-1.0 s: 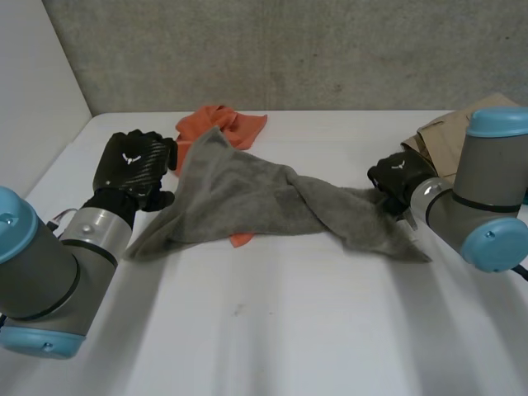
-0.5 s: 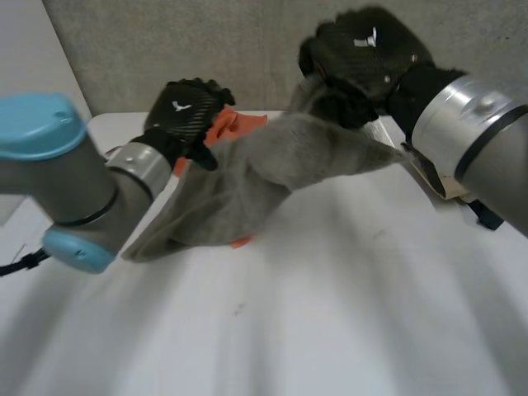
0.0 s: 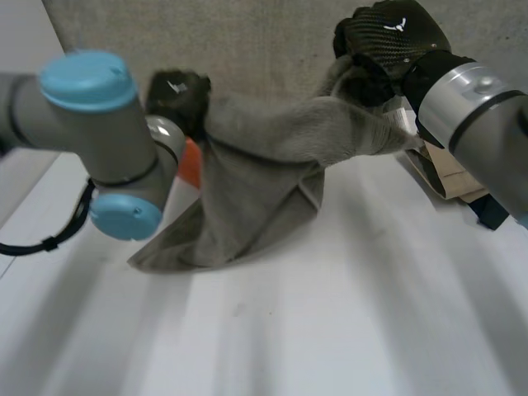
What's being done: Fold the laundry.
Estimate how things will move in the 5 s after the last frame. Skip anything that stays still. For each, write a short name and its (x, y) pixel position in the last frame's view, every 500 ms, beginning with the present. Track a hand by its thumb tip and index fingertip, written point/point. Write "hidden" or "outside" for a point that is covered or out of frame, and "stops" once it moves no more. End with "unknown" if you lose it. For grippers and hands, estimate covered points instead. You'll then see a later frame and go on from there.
grey towel: (264, 169) (276, 194) (278, 200) (279, 206) (280, 201) (266, 157) (229, 145) (239, 232) (242, 232) (252, 214) (255, 128)
left hand: (200, 139)/(206, 116) (274, 309)/(290, 227) (244, 251)/(259, 170) (215, 192)/(228, 113) (202, 165)/(214, 97) (227, 219)/(236, 189) (156, 141)/(159, 107) (144, 235)/(155, 176) (102, 255)/(119, 211) (99, 210)/(106, 186) (66, 75)/(73, 60)
right hand: (351, 89)/(340, 58) (322, 76)/(312, 48) (325, 70)/(315, 43) (328, 64)/(319, 37) (330, 59)/(322, 33) outside (346, 126)/(331, 93) (373, 238)/(342, 182) (389, 224)/(371, 180) (415, 185)/(401, 161) (458, 80)/(448, 56)

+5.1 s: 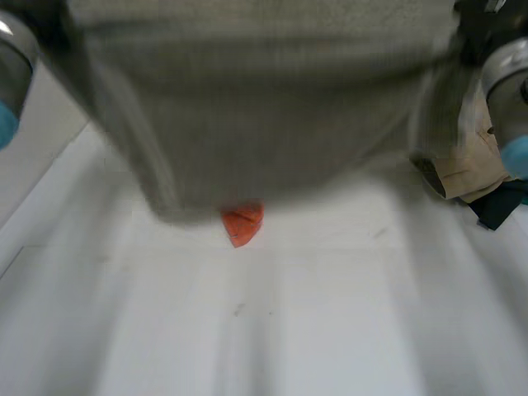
grey towel: (256, 111) (263, 187) (266, 205) (259, 207) (256, 207) (282, 203) (297, 213) (309, 219) (309, 226) (296, 223) (280, 202)
left hand: (59, 48)/(66, 35) (108, 198)/(116, 182) (108, 237)/(120, 198) (112, 253)/(127, 213) (115, 258)/(131, 217) (129, 271)/(145, 232) (135, 286)/(151, 253) (139, 290)/(153, 265) (107, 230)/(116, 215) (91, 204)/(100, 189) (102, 215)/(116, 195)
right hand: (467, 59)/(458, 35) (428, 214)/(407, 185) (414, 223)/(382, 168) (374, 217)/(357, 181) (369, 201)/(361, 182) (388, 149)/(379, 133) (391, 148)/(382, 133) (395, 153)/(387, 139) (450, 213)/(423, 193) (467, 253)/(431, 230) (443, 246)/(412, 222)

